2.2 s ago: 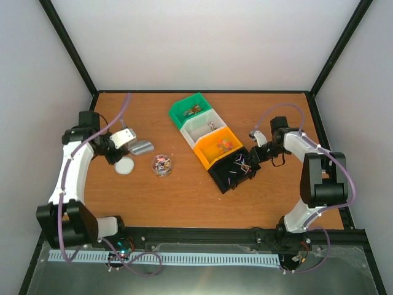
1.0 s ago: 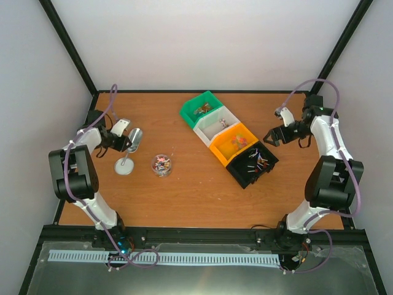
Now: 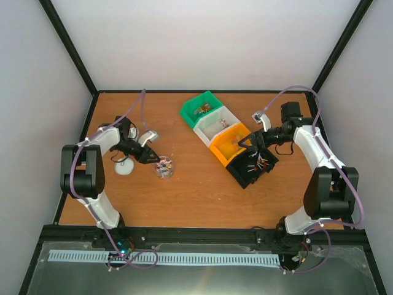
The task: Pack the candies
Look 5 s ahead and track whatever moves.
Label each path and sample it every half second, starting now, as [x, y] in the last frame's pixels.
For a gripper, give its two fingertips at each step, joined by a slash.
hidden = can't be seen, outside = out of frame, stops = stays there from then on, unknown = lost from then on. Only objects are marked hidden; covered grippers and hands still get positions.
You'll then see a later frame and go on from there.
round silver lid: [124, 165] [124, 165] [124, 165] [124, 165] hidden [133, 179] [166, 168] [190, 172] [192, 176] [193, 179] [192, 182]
clear jar of candies: [163, 167] [190, 188] stops
robot's left gripper: [157, 158]/[160, 161] [178, 179]/[179, 183] [141, 170]/[146, 175] [127, 167]/[132, 173] [131, 176]/[131, 176] [135, 187]/[135, 188] [164, 177]/[164, 177] [184, 180]/[184, 180] [185, 183]/[185, 184] [186, 186]/[186, 186] [176, 157]/[181, 177]
robot's right gripper: [239, 144]/[249, 139] [238, 145]/[248, 140] [238, 147]/[248, 141] [238, 147]/[248, 142] [238, 147]/[248, 142] [238, 147]/[247, 142] [227, 149]/[233, 135] [206, 167]/[205, 152] [199, 178]/[195, 163] [197, 178]/[195, 173] [199, 176]/[199, 173]

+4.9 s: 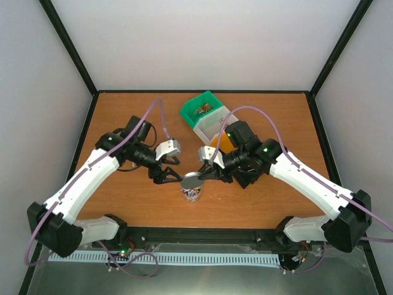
round silver lid: [192, 180] [190, 195] [188, 193] [191, 189] [192, 186] stops
robot's left gripper: [179, 163]/[181, 180] [164, 146]/[176, 166] [169, 168]/[174, 190] [178, 189]/[177, 207] [185, 187]/[184, 202] [189, 188]/[189, 201] [190, 171]/[192, 181] [187, 170]/[190, 178] [191, 172]/[193, 178] stops
robot's right gripper: [199, 177]/[199, 174] [195, 190]/[195, 189] [192, 187]/[193, 187] [195, 182]/[196, 181] [197, 180]/[197, 179] [197, 179]/[197, 179] [197, 179]/[197, 178] [197, 179]/[197, 178] stops

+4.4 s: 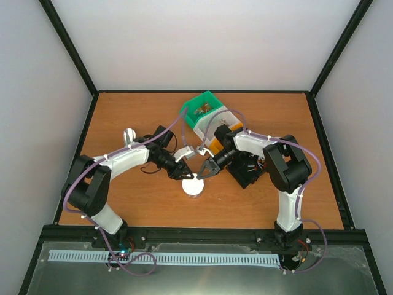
round silver lid: [193, 184] [192, 183] [192, 182] [192, 183] [191, 178] [189, 173] [190, 173] [189, 172] [187, 173] stops
clear jar of candies: [193, 187] [192, 184] [192, 181] [191, 177] [191, 176] [189, 174] [190, 174] [189, 175] [187, 176] stops
robot's left gripper: [191, 174]/[193, 178] [192, 174]/[193, 176] [189, 172]/[190, 173] [189, 174]/[190, 175] [189, 171]/[189, 172] [185, 164]/[186, 164] [185, 164]/[186, 164] [184, 162]/[185, 163] [183, 164]/[184, 164] [177, 153]/[181, 157] [172, 159]/[176, 166]
robot's right gripper: [198, 178]/[198, 178] [198, 177]/[200, 177] [199, 174]/[202, 172] [196, 170]/[202, 163] [192, 162]/[196, 154] [189, 163]/[192, 156] [187, 164]/[191, 157] [182, 170]/[183, 164] [183, 168]/[184, 165] [184, 170]/[185, 167] [184, 167]/[185, 163]

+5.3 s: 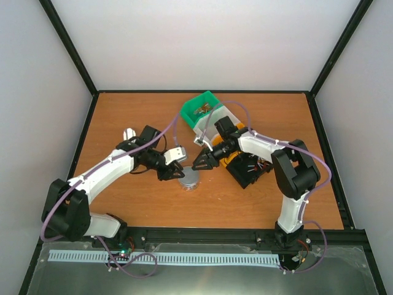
robot's left gripper: [182, 169]/[183, 176] [185, 176]/[186, 182] [185, 174]/[186, 180] [185, 171]/[186, 179] [175, 136]/[184, 153] [166, 126]/[180, 140] [167, 134]/[180, 148] [168, 144]/[178, 161] [173, 156]/[179, 175] [175, 174]/[176, 190] [182, 179]/[182, 189]
robot's right gripper: [192, 169]/[193, 165] [195, 176]/[196, 173] [196, 178]/[196, 176] [195, 175]/[197, 168] [195, 153]/[202, 134] [194, 155]/[203, 137] [200, 184]/[209, 166] [195, 194]/[202, 175] [188, 193]/[195, 174] [187, 190]/[192, 174] [186, 191]/[191, 175]

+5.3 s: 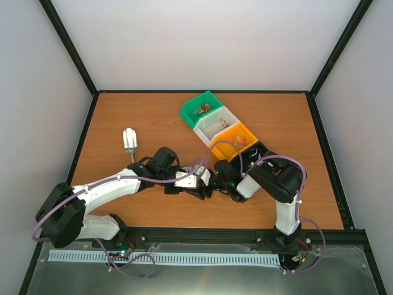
robot's left gripper: [190, 180]/[190, 189] [188, 178]/[187, 185] [183, 178]/[183, 184] [179, 178]/[179, 185] [181, 180]/[180, 188] [185, 182]/[185, 191] [187, 182]/[187, 188] [183, 182]/[182, 187] [166, 173]/[168, 182] [172, 170]/[178, 190] [179, 170]/[182, 180]

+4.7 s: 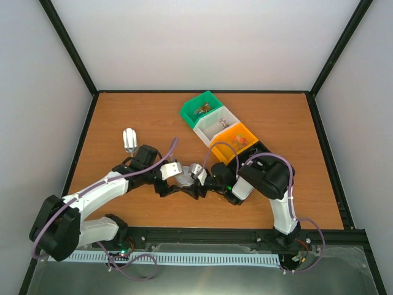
robot's left gripper: [176, 172]/[181, 190] [180, 170]/[182, 179] [184, 178]/[184, 183] [187, 179]/[186, 182] [184, 176]/[183, 184] [186, 179]/[185, 188] [188, 183]/[188, 186] [185, 184]/[184, 186] [175, 177]/[175, 189] [176, 167]/[182, 187] [180, 165]/[186, 185]

